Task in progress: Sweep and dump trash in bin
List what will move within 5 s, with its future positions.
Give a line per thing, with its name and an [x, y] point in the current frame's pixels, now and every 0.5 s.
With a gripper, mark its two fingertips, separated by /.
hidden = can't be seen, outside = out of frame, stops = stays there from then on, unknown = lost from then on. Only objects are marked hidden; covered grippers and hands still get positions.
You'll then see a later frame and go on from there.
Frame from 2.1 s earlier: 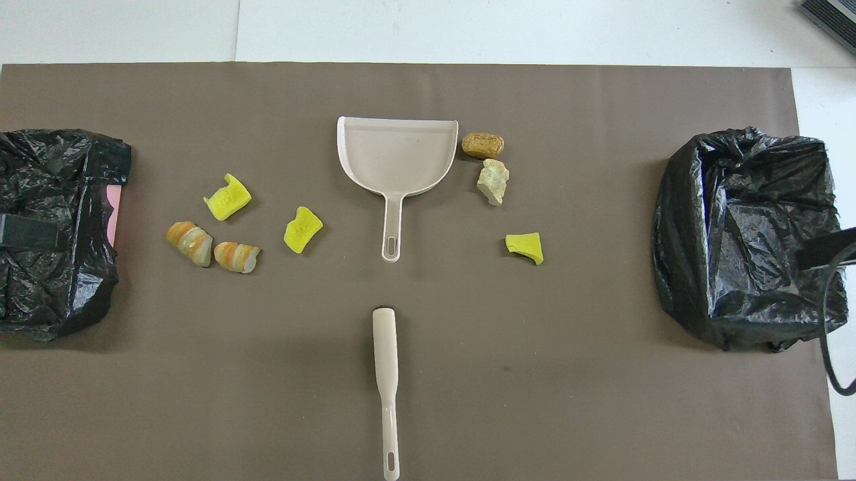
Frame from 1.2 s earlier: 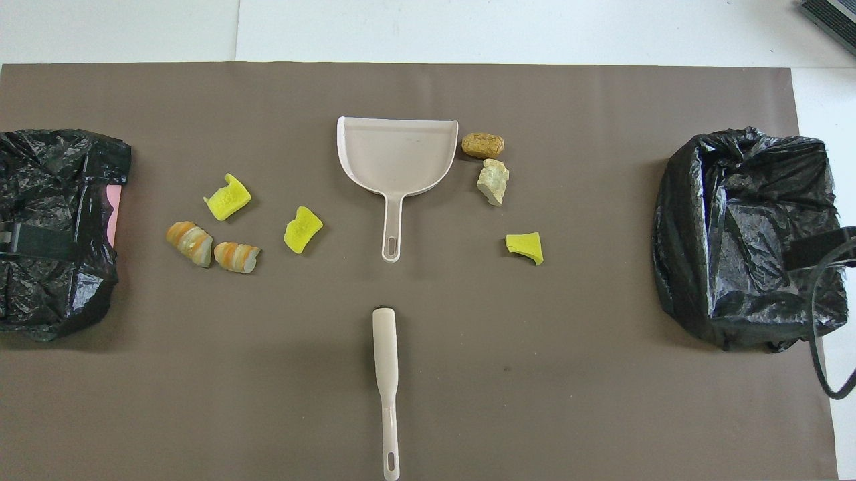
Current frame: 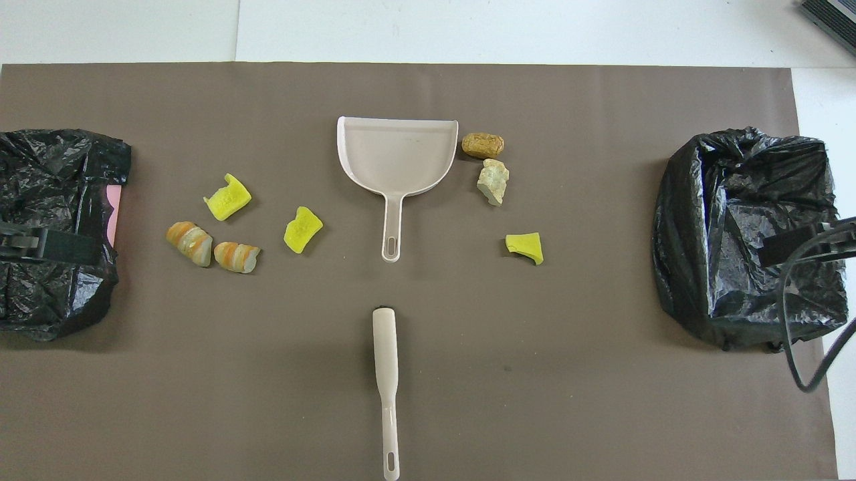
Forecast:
robot's left gripper: [92, 255]/[11, 250] [112, 267]/[34, 259] [112, 270]/[33, 262] [114, 276]/[36, 269] [156, 310]/[82, 305] [284, 359]/[219, 359] [379, 397]/[324, 395] [410, 407]/[360, 405] [416, 419]/[365, 415] [406, 426]/[378, 424] [380, 426]/[366, 426]
robot's right gripper: [844, 247]/[765, 256] [843, 246]/[764, 256] [839, 236]/[760, 247] [820, 231]/[744, 242] [793, 219]/[721, 231] [702, 186]/[639, 202] [611, 185]/[551, 194] [533, 190]/[477, 192] [484, 188]/[431, 184] [453, 186]/[403, 176] [429, 195]/[378, 187]

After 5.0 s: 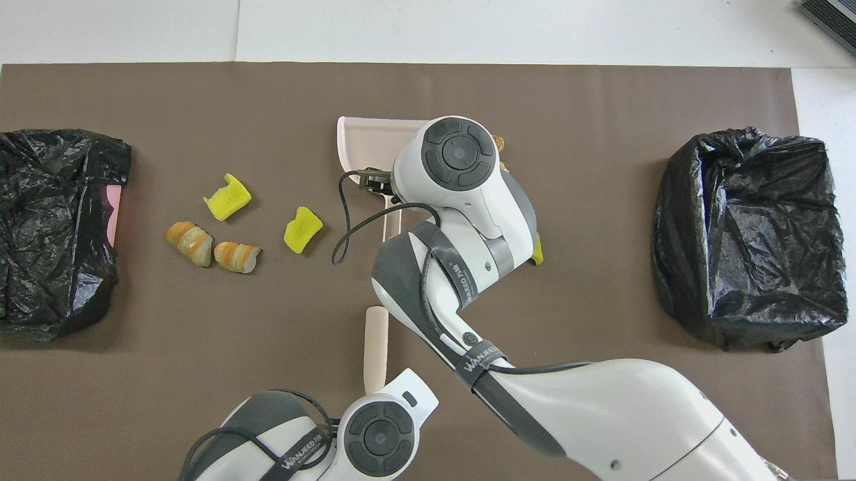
beige dustpan: [396, 174] [396, 174] [396, 174] [396, 174] [396, 174] [402, 179] [411, 196] [421, 213] [425, 234] [425, 255] [428, 262]
beige hand brush: [374, 390] [340, 385] [293, 373] [160, 303] [138, 259] [147, 261] [178, 267] [209, 273] [227, 275] [225, 275] [247, 282]
notched yellow sponge piece: [227, 198] [227, 198] [227, 198] [227, 198] [227, 198] [228, 198] [239, 196] [249, 195] [260, 192] stops
striped croissant piece: [190, 242] [190, 242] [190, 242] [190, 242] [190, 242] [192, 242] [218, 246] [243, 250] [267, 254] [268, 254] [276, 254]
striped croissant piece: [237, 257] [237, 257] [237, 257] [237, 257] [237, 257] [238, 257] [258, 264] [278, 271] [296, 278] stops
robot's left gripper: [380, 426]/[365, 426] [327, 418]/[312, 418] [252, 391]/[235, 392] [175, 339]/[159, 344] [161, 296]/[145, 301] [155, 301]/[139, 304] [159, 307]/[143, 309] [216, 311]/[202, 312] [235, 309]/[220, 311] [229, 312]/[214, 316] [273, 317]/[259, 319]
robot's right gripper: [429, 195]/[378, 187] [428, 195]/[377, 187] [427, 200]/[376, 194] [412, 221]/[368, 221] [403, 222]/[387, 221] [420, 221]/[403, 222] [453, 225]/[438, 233] [482, 240]/[473, 254] [485, 243]/[481, 260] [485, 247]/[485, 263] [486, 249]/[487, 265]

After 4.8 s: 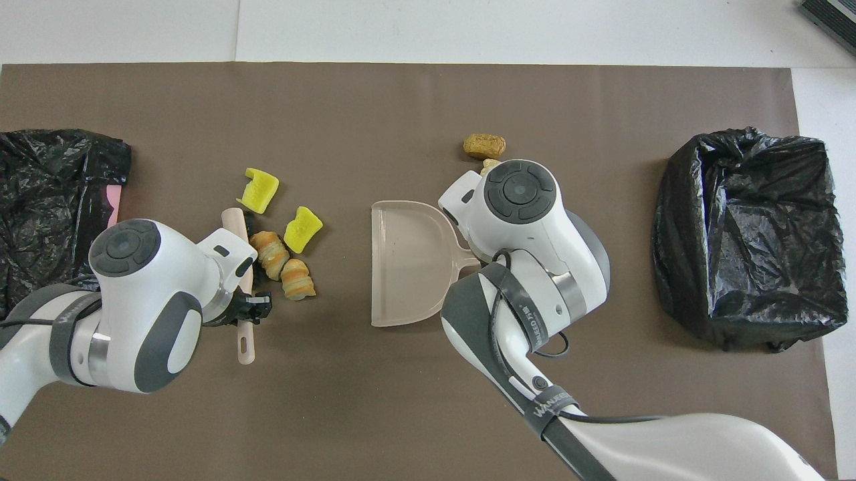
beige hand brush: [241, 282] [256, 282] [343, 300] [333, 296] [312, 356] [347, 358] [371, 311] [319, 279] [258, 245] [220, 222] [238, 219]
yellow sponge piece: [302, 230] [309, 227] [420, 226] stops
striped croissant piece: [269, 254] [285, 255] [368, 273] [388, 275] [388, 275] [389, 274] [408, 255] stops
striped croissant piece: [297, 279] [303, 287] hidden hidden [336, 317] [344, 307] [382, 263] [377, 258] stops
robot's left gripper: [255, 316]/[241, 319] [316, 325]/[302, 327] [365, 334]/[352, 338] [349, 331]/[335, 336] [335, 380]/[322, 390] [376, 382]/[363, 390] [393, 343]/[380, 347] [343, 320]/[329, 322] [253, 283]/[238, 283] [232, 258]/[218, 257] [273, 265]/[259, 264]

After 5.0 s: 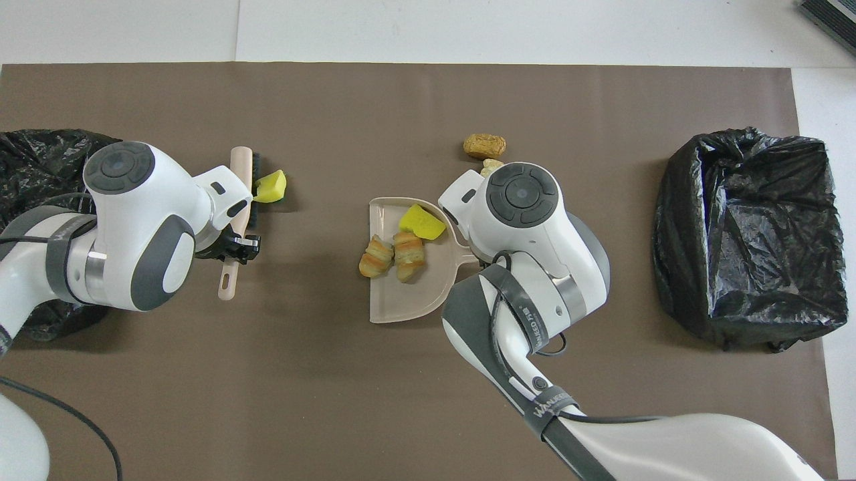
beige dustpan: [427, 259] [425, 257] [434, 248] [439, 242] [453, 225] [490, 212] [566, 203] [685, 209] [797, 212] [835, 223] [835, 227]
beige hand brush: [238, 219] [298, 241] [363, 289] [370, 302] [352, 329] [363, 374] [397, 412] [411, 424] [411, 428] [413, 422] [408, 416]
notched yellow sponge piece: [270, 187] [324, 211] [393, 244] [409, 248] [424, 235] [460, 225] [534, 215] [651, 221] [756, 227] [785, 240] [746, 249]
yellow sponge piece: [423, 222] [420, 221] [429, 217] [435, 211] [452, 194] [489, 180] [560, 168] [671, 173] [781, 175] [821, 184] [807, 190]
striped croissant piece: [408, 255] [407, 253] [433, 255] [443, 251] [460, 236] [498, 224] [574, 213] [689, 218] [798, 222] [830, 230] [807, 233]
striped croissant piece: [376, 257] [375, 255] [400, 272] [412, 271] [433, 260] [472, 251] [546, 244] [658, 252] [763, 256] [802, 267] [790, 272]
robot's left gripper: [274, 265]/[260, 264] [346, 306]/[332, 305] [380, 334]/[366, 334] [373, 335]/[358, 335] [341, 343]/[324, 344] [373, 424]/[357, 426] [407, 446]/[392, 447] [423, 459]/[408, 459] [418, 462]/[404, 463] [423, 454]/[409, 456] [409, 443]/[395, 445]
robot's right gripper: [484, 245]/[484, 261] [483, 244]/[483, 261] [494, 237]/[494, 253] [492, 230]/[490, 246] [508, 218]/[507, 235] [561, 207]/[561, 225] [654, 189]/[655, 207] [769, 191]/[772, 210] outside outside outside

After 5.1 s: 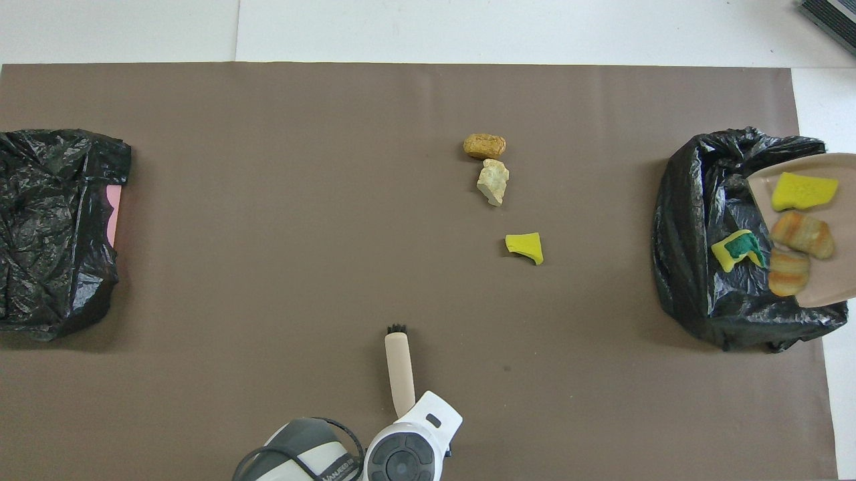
beige dustpan: [835, 227] [837, 224] [848, 216] [835, 213] [741, 203] [653, 187] [549, 168] [472, 162] [431, 171] [397, 179] [397, 179]
beige hand brush: [407, 416] [391, 398] [391, 401] stops
yellow sponge piece: [804, 191] [783, 201] [761, 199] [750, 184] hidden [750, 184] stops
striped croissant piece: [802, 234] [766, 267] stops
striped croissant piece: [788, 273] [737, 281] stops
robot's left gripper: [405, 440]/[391, 441] [402, 440]/[388, 442] [408, 439]/[393, 441] [410, 439]/[390, 442] [426, 416]/[375, 426] [380, 323]/[328, 342] [303, 273]/[245, 290] [220, 246]/[157, 256] [186, 202]/[119, 211] [175, 213]/[109, 224] [171, 197]/[105, 212]
robot's right gripper: outside outside outside outside [839, 186]/[839, 207] [735, 207]/[729, 225] [608, 208]/[596, 221] [498, 217]/[482, 224] [417, 223]/[401, 224] [430, 219]/[384, 219] [441, 258]/[389, 258]

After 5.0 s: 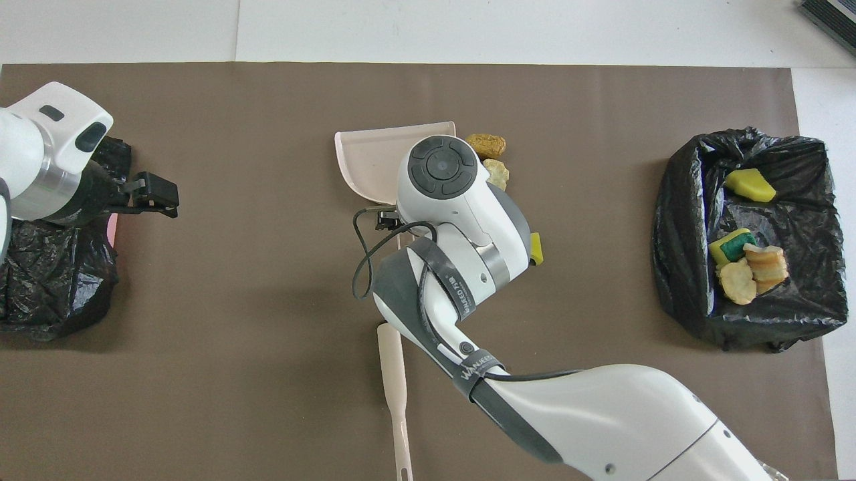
beige dustpan: [397, 179] [397, 179] [397, 179] [397, 179] [397, 179] [397, 179] [405, 181] [394, 158] [368, 153] [362, 215] [368, 224]
beige hand brush: [396, 404] [396, 404] [396, 404] [397, 404] [402, 404] [460, 382] [530, 307] [595, 235] [611, 200] [569, 186] [491, 220]
brown oval nugget: [484, 146] [484, 146] [484, 146] [484, 146] [484, 146] [484, 146] [539, 149] [552, 150] [552, 150] [525, 152] [452, 183]
pale cream food chunk: [492, 182] [492, 182] [492, 182] [492, 182] [492, 182] [492, 182] [495, 183] [494, 183] [494, 183] [494, 183] [455, 220]
robot's left gripper: [171, 197]/[105, 212] [215, 158]/[156, 173] [339, 181]/[285, 185] [415, 217]/[364, 215] [425, 225]/[376, 225] [434, 234]/[385, 234] [415, 240]/[398, 240] [363, 225]/[346, 219] [292, 229]/[282, 213] [279, 246]/[277, 229] [293, 262]/[287, 246]
robot's right gripper: [441, 259]/[389, 259] [432, 360]/[378, 360] [426, 435]/[373, 436] [421, 449]/[383, 451] [409, 451]/[394, 451] [467, 433]/[451, 431] [547, 354]/[531, 355] [621, 277]/[606, 281] [638, 220]/[624, 224] [587, 222]/[574, 227] [510, 262]/[497, 267]

